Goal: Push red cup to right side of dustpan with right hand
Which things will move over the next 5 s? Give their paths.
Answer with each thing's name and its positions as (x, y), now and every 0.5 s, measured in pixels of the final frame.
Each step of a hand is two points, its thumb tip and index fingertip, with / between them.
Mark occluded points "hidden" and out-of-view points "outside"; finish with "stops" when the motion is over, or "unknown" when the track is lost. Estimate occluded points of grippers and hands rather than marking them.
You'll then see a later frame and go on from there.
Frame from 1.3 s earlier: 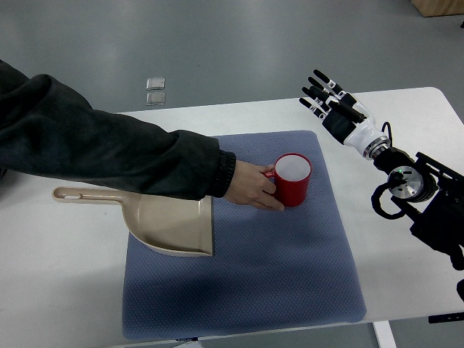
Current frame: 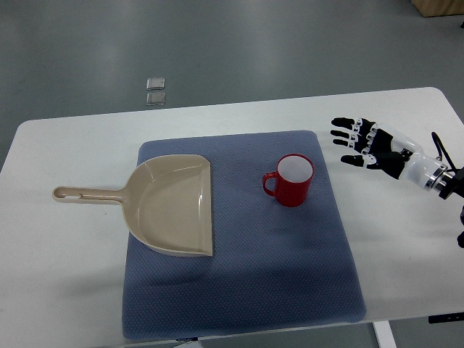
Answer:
red cup: (291, 181) (291, 181) (291, 181) (288, 182) (282, 185) (258, 190) (232, 194) (229, 196) (221, 202) (224, 202) (231, 200)
right robot hand: (342, 159)/(332, 122) (322, 176)/(313, 137) (304, 184)/(298, 145) (289, 190)/(284, 150) (274, 195)/(270, 156) (246, 199)/(243, 158) (219, 201)/(217, 158) (215, 204)/(213, 161) (208, 206)/(205, 161) (246, 163)/(240, 124) (294, 109)/(285, 78)

